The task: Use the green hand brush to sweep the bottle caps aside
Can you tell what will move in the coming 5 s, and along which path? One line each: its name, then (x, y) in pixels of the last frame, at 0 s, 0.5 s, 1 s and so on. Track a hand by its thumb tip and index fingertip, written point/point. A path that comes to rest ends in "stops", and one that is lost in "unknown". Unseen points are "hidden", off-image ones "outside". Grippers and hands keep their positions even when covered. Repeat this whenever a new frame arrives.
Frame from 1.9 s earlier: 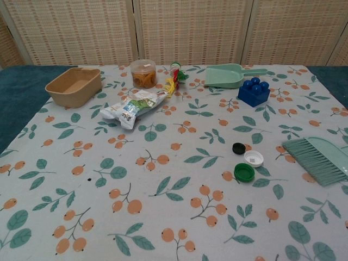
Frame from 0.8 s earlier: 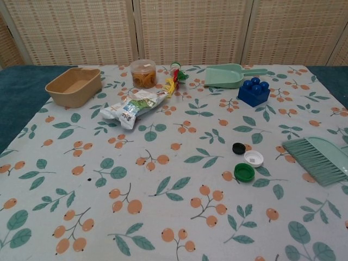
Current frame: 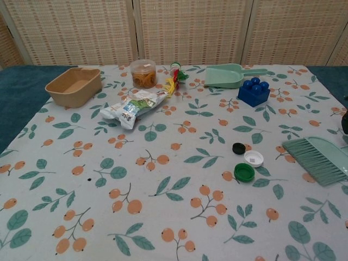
green hand brush: (328, 159) (328, 159) (328, 159) (329, 160) (325, 158) (317, 138) (294, 123) (254, 140) (246, 152) (252, 152) (266, 143)
five-fingered robot hand: (347, 157)/(346, 133) (347, 158)/(346, 142) (347, 157)/(347, 144) (347, 157)/(347, 146) (347, 157)/(346, 146) (347, 133)/(345, 121) (333, 101)/(320, 90) (287, 102)/(268, 97) (272, 115)/(245, 109) (272, 121)/(243, 113) (282, 114)/(257, 109)

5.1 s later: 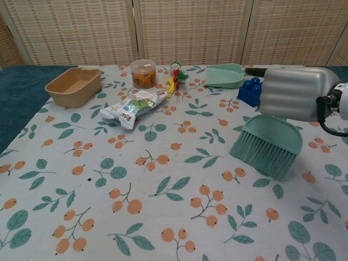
green hand brush: (269, 140) (292, 124) (309, 107) (310, 94) (283, 100) (271, 111) (294, 109) (322, 98) (309, 96) (269, 147) (269, 162)
black bottle cap: hidden (254, 129) (255, 126) (255, 126) (255, 126) hidden hidden hidden (297, 105) stops
white bottle cap: hidden hidden hidden (291, 116) hidden hidden hidden hidden hidden hidden (312, 110)
green bottle cap: hidden hidden hidden (306, 124) (306, 124) (306, 124) hidden hidden (326, 117) hidden hidden
five-fingered robot hand: (285, 111)/(260, 108) (306, 97)/(282, 91) (321, 83)/(297, 79) (326, 67)/(301, 63) (307, 71)/(282, 66) (294, 85)/(268, 82) (313, 85)/(288, 80) (341, 75)/(317, 69) (340, 77)/(323, 65) (310, 142)/(301, 127) (312, 162)/(295, 138)

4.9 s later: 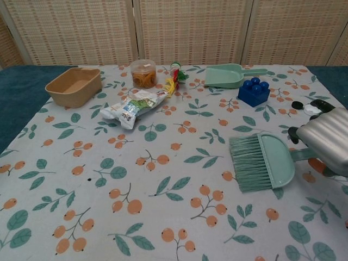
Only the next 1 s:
five-fingered robot hand: (309, 161)/(296, 142) (325, 164)/(291, 120) outside

